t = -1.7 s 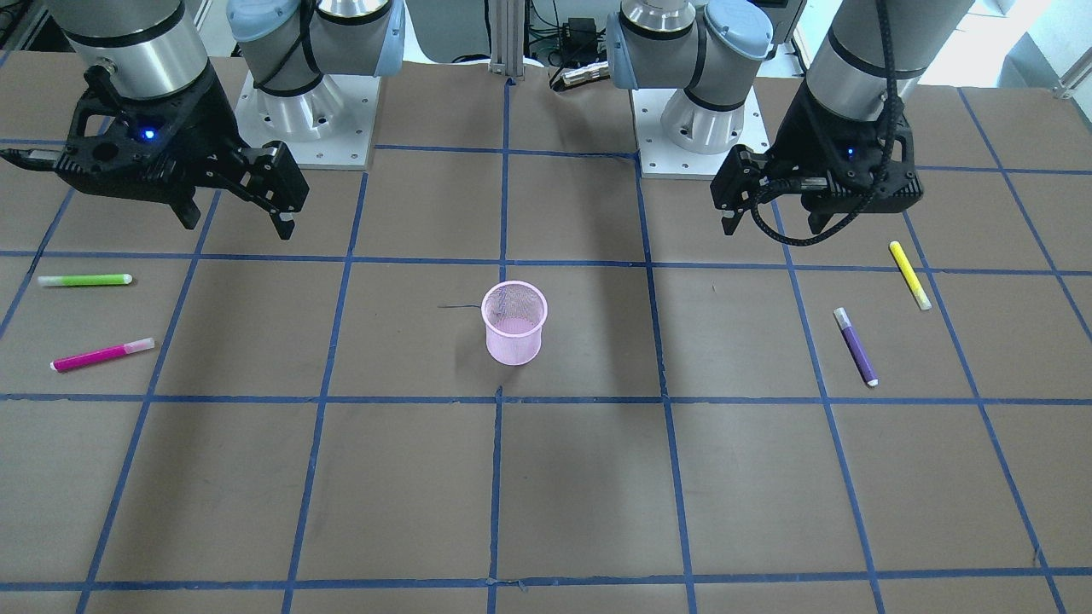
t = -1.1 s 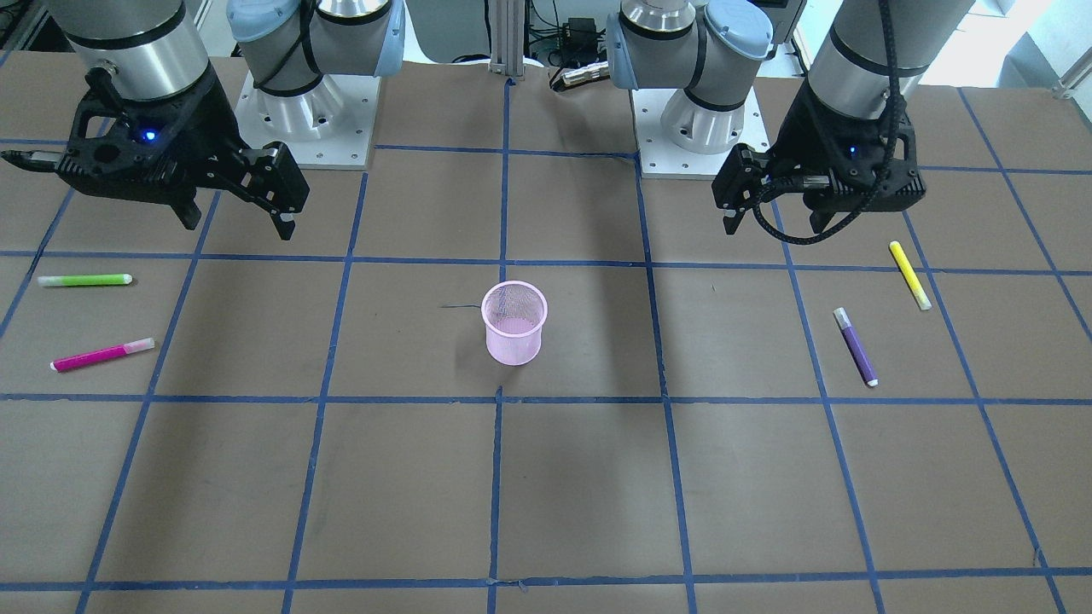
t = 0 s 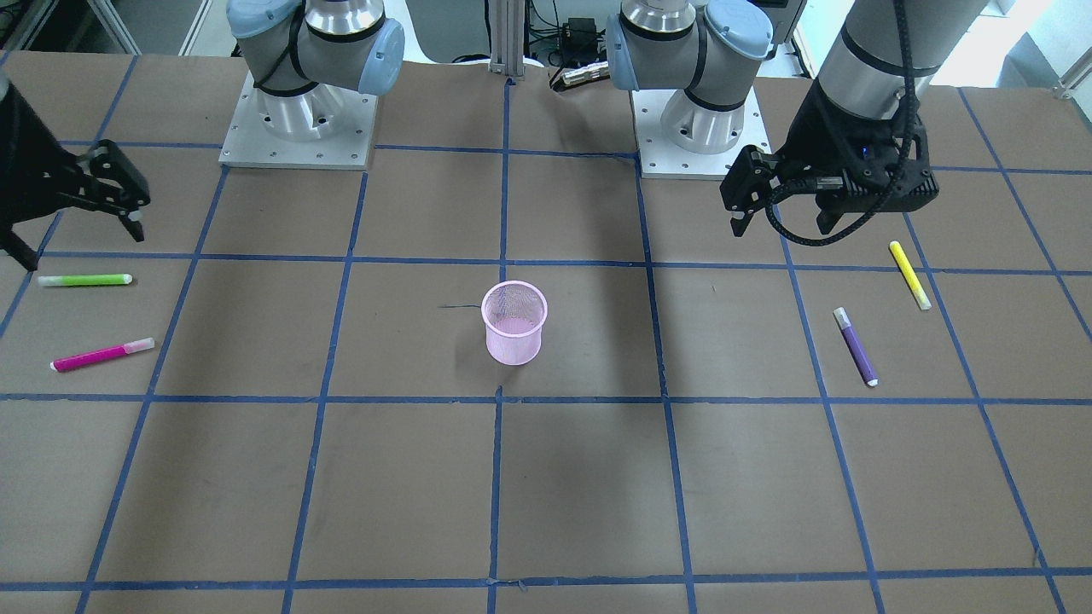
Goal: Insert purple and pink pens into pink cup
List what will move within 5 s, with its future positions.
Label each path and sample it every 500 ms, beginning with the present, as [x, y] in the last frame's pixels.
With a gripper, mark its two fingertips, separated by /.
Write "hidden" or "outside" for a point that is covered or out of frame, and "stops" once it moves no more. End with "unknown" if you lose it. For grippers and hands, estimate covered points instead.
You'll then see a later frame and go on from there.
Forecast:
pink pen: [102, 355] [102, 355] [102, 355] [102, 355] [102, 355] [102, 355] [102, 355] [99, 352] [96, 350] [104, 344] [155, 326]
purple pen: [855, 346] [855, 346] [855, 346] [855, 346] [855, 346] [855, 346] [855, 346] [853, 346] [851, 346] [856, 345] [891, 342]
robot's left gripper: [816, 230]/[738, 232] [857, 244]/[783, 252] [949, 277]/[881, 290] [952, 318]/[893, 332] [932, 352]/[877, 368] [912, 372]/[860, 387] [896, 370]/[849, 384] [883, 370]/[847, 381] [873, 372]/[851, 379] [870, 375]/[861, 378] [909, 381]/[900, 384]
robot's right gripper: [137, 237]/[39, 262] [34, 254]/outside outside [3, 308]/outside [19, 344]/[7, 407] [55, 347]/[54, 399] [73, 337]/[75, 382] [74, 344]/[73, 376] [71, 356]/[70, 367] [51, 347]/[48, 358] [71, 319]/[67, 331]

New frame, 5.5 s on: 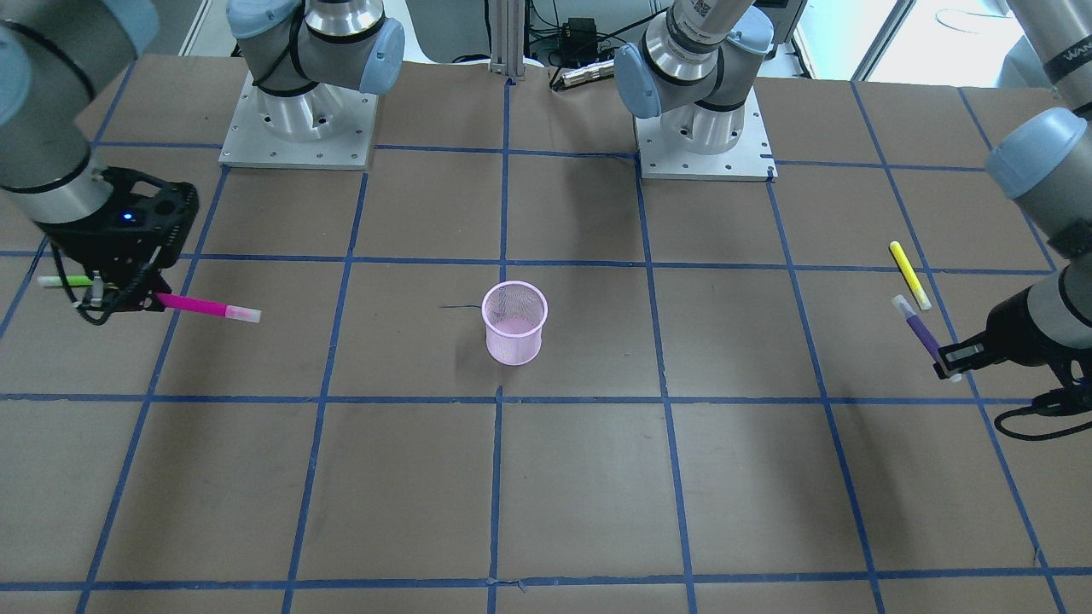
pink pen: [206, 307] [311, 302] [415, 297] [473, 300] [491, 310] [508, 319] stops
purple pen: [926, 338] [924, 333] [922, 328] [920, 325] [918, 324] [916, 322] hidden hidden hidden [545, 341] [539, 339]
robot's left gripper: [947, 370]/[936, 373] [949, 362]/[938, 364] [945, 357]/[934, 360] [942, 357]/[930, 359] [937, 355]/[925, 358] [937, 354]/[925, 357] [867, 377]/[853, 380] [699, 390]/[686, 393] [583, 373]/[570, 376] [550, 352]/[538, 355] [547, 344]/[534, 347]
robot's right gripper: [159, 295]/[154, 308] [296, 282]/[291, 294] [397, 270]/[393, 280] [445, 283]/[443, 294] [460, 293]/[458, 305] [445, 285]/[434, 319] [377, 254]/[329, 305] [322, 234]/[235, 264] [351, 203]/[265, 213] [339, 202]/[252, 199] [318, 209]/[231, 202]

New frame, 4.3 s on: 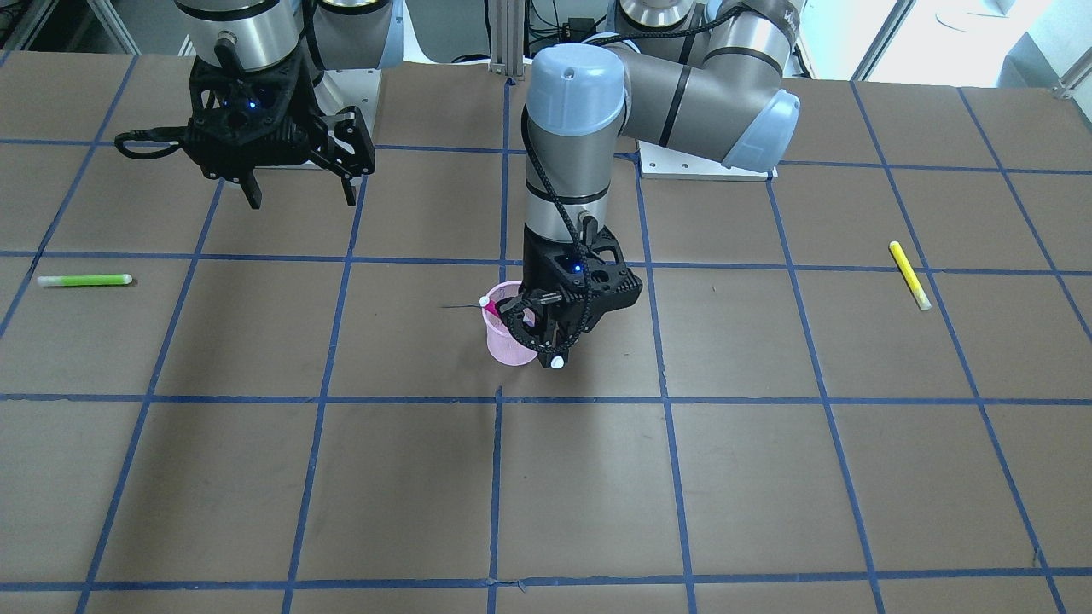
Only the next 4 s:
purple pen: [548, 343] [542, 340] [536, 337] [531, 334] [520, 331] stops
robot's left gripper: [559, 360]/[547, 363] [547, 346]/[535, 349] [547, 342]/[535, 345] [546, 342]/[533, 345] [557, 335]/[520, 345] [572, 326]/[508, 342] [641, 330]/[571, 349] [726, 306]/[647, 307] [804, 243]/[725, 245]
robot's right gripper: [349, 200]/[262, 203] [323, 207]/[236, 201] stops

